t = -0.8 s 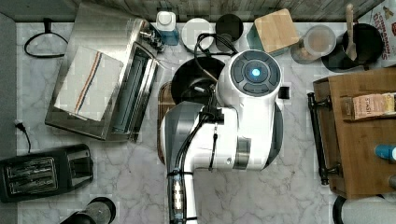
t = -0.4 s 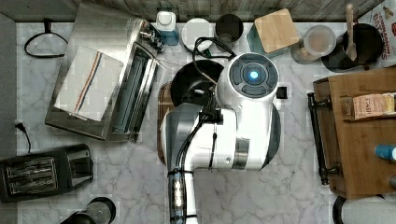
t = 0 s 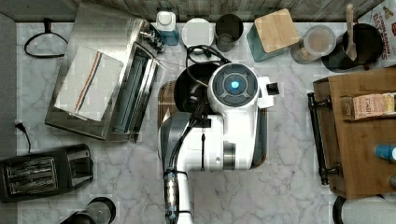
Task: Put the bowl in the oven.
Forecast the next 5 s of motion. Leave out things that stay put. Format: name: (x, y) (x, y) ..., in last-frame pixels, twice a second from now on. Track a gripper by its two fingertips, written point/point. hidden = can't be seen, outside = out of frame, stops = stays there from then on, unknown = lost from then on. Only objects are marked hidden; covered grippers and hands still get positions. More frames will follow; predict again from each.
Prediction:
black bowl: (200, 90) (177, 97) (153, 103) (145, 103) (136, 99) (126, 96) (119, 94) (114, 93) stops
gripper: (230, 111)/(224, 107) (209, 122)/(203, 119) (183, 118)/(177, 117) (166, 114)/(161, 112) (153, 98)/(148, 96) (141, 102)/(136, 99) (140, 100)/(136, 98) (143, 104)/(127, 96) (152, 108)/(130, 96) (171, 99)/(150, 86) (185, 94)/(166, 79)

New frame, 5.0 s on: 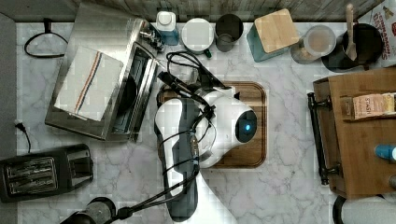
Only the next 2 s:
gripper: (185, 94)/(166, 79) (184, 99)/(165, 84) (184, 103)/(165, 88) stops

